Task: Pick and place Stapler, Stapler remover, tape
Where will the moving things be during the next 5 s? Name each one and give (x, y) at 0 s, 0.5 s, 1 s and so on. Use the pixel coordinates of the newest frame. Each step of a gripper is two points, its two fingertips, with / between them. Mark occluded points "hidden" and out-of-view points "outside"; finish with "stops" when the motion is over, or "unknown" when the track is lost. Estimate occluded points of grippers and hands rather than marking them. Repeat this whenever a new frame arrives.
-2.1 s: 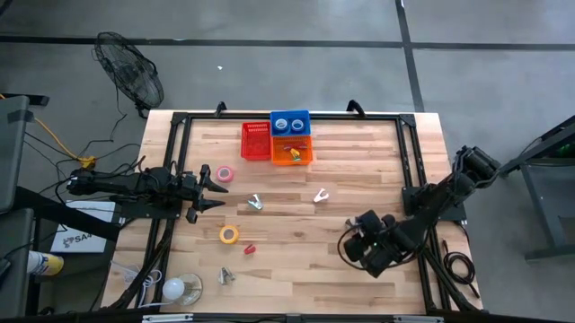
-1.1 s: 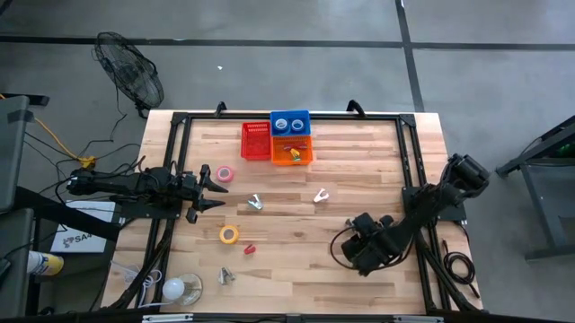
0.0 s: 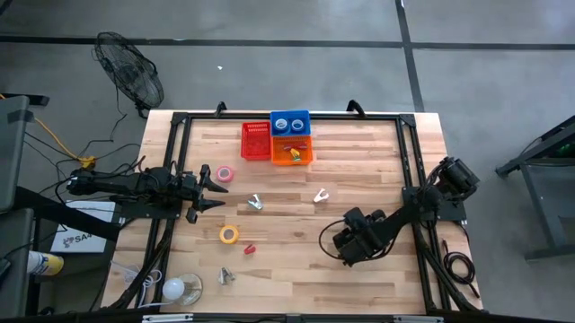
dark staple remover: hidden hidden hidden hidden (320, 216) (310, 212) (294, 208) (280, 205) (268, 202) stops
robot's left gripper: (228, 193)/(225, 203) (228, 193)/(225, 203) (228, 192)/(225, 203) (228, 193)/(225, 203) (228, 192)/(225, 203) (228, 193)/(225, 203) (228, 191)/(226, 202) (235, 192)/(233, 203) (253, 196)/(250, 207) (268, 196)/(266, 206) (269, 197)/(266, 208)
robot's right gripper: (349, 228)/(359, 222) (352, 228)/(358, 225) (350, 227)/(353, 224) (339, 220)/(341, 216) (327, 218)/(328, 213) (315, 213)/(316, 209) (298, 209)/(299, 204) (285, 207)/(286, 203) (271, 205)/(272, 200) stops

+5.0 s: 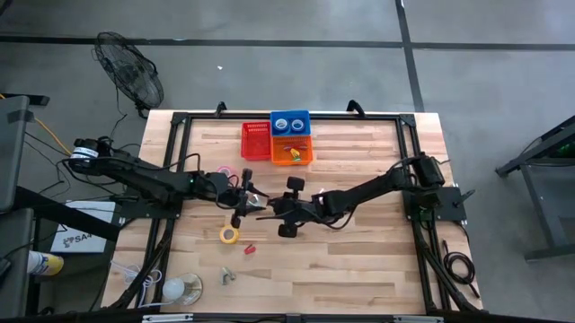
dark staple remover: (268, 202) (266, 202) (263, 201) (262, 201) (262, 201) (262, 201) (264, 200) (266, 188) (255, 157) (248, 137) (253, 138)
robot's left gripper: (269, 197)/(266, 208) (268, 195)/(265, 211) (269, 192)/(265, 209) (269, 194)/(266, 208) (268, 196)/(266, 207) (268, 199)/(267, 205) (268, 200)/(266, 206) (265, 184)/(265, 190) (255, 152)/(257, 157) (248, 136)/(251, 140) (253, 135)/(255, 139)
robot's right gripper: (274, 205)/(275, 201) (271, 205)/(272, 200) (268, 205)/(268, 200) (267, 205)/(267, 200) (266, 204)/(267, 199) (267, 204)/(267, 199) (267, 205)/(269, 196) (278, 201)/(282, 190) (285, 198)/(291, 188) stops

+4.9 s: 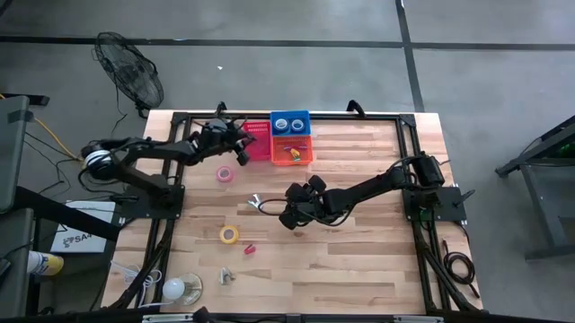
robot's left gripper: (251, 136)/(254, 140) (254, 135)/(257, 140) (253, 132)/(259, 143) (253, 132)/(261, 145) (253, 131)/(261, 144) (255, 130)/(262, 143) (255, 131)/(262, 144) (253, 134)/(258, 148) (258, 150)/(260, 165) (258, 159)/(261, 174) (258, 161)/(260, 177)
robot's right gripper: (287, 199)/(295, 190) (287, 199)/(295, 191) (287, 200)/(295, 191) (287, 199)/(295, 191) (287, 200)/(294, 192) (287, 201)/(294, 193) (287, 202)/(294, 193) (292, 206)/(298, 197) (306, 212)/(304, 200) (313, 209)/(309, 198) (314, 208)/(309, 198)

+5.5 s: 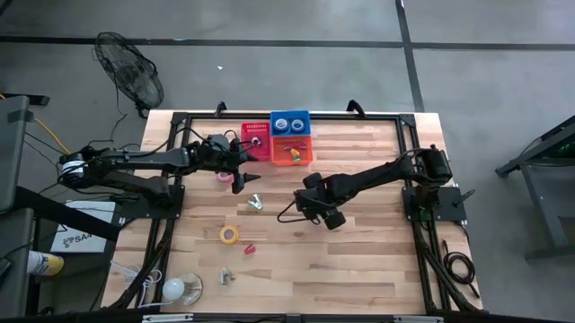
robot's left gripper: (258, 161)/(260, 176) (258, 161)/(260, 176) (258, 161)/(260, 176) (258, 161)/(260, 177) (258, 162)/(260, 177) (258, 162)/(260, 177) (258, 162)/(260, 178) (262, 169)/(261, 185) (267, 176)/(263, 194) (272, 182)/(266, 201) (273, 180)/(267, 199)
robot's right gripper: (321, 208)/(316, 198) (325, 207)/(320, 197) (321, 202)/(316, 193) (322, 204)/(316, 195) (322, 204)/(319, 199) (319, 201)/(318, 197) (299, 203)/(299, 198) (283, 193)/(284, 188) (272, 188)/(273, 183) (263, 189)/(264, 184) (260, 190)/(261, 185)

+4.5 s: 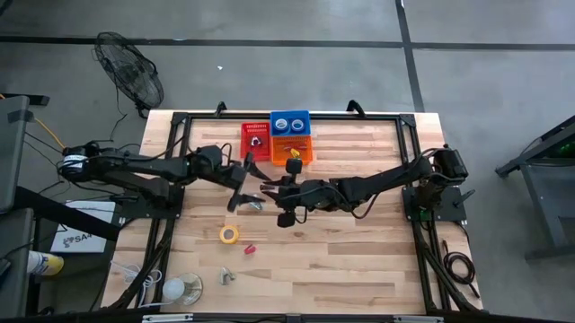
pale pink staple remover: (265, 188) (264, 188) (263, 188) (263, 188) (263, 188) (263, 181) (257, 160) (248, 136) (249, 133) (256, 139) (261, 146)
robot's left gripper: (272, 182)/(266, 201) (273, 180)/(267, 199) (272, 185)/(269, 195) (271, 186)/(269, 194) (271, 186)/(269, 194) (272, 184)/(270, 191) (262, 155)/(264, 161) (248, 136)/(252, 141) (248, 133)/(252, 137) (253, 138)/(256, 142) (252, 137)/(259, 146)
robot's right gripper: (263, 189)/(264, 184) (260, 190)/(261, 185) (260, 190)/(261, 185) (259, 189)/(260, 184) (259, 189)/(260, 184) (259, 191)/(261, 177) (286, 162)/(296, 152) (298, 167)/(308, 158) (305, 173)/(314, 165) stops

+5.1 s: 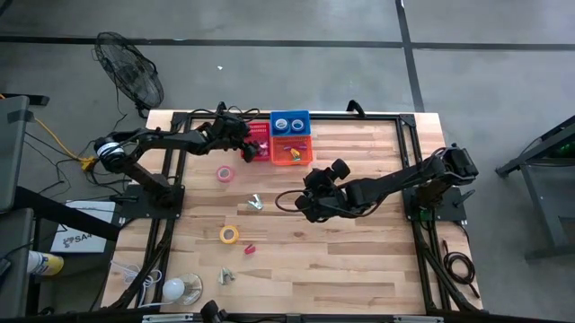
robot's left gripper: (252, 136)/(259, 145) (251, 143)/(256, 154) (256, 159)/(258, 172) (256, 161)/(257, 174) (255, 167)/(255, 180) (255, 169)/(255, 182) (253, 172)/(253, 185) (262, 181)/(257, 196) (261, 185)/(257, 200) (261, 190)/(253, 203) (262, 194)/(252, 206)
robot's right gripper: (305, 178)/(313, 170) (300, 189)/(308, 181) (286, 203)/(294, 195) (284, 207)/(291, 199) (293, 210)/(299, 201) (317, 194)/(325, 186) (330, 190)/(335, 180) (338, 197)/(340, 186) (338, 199)/(339, 188) (339, 203)/(340, 192) (340, 205)/(340, 194)

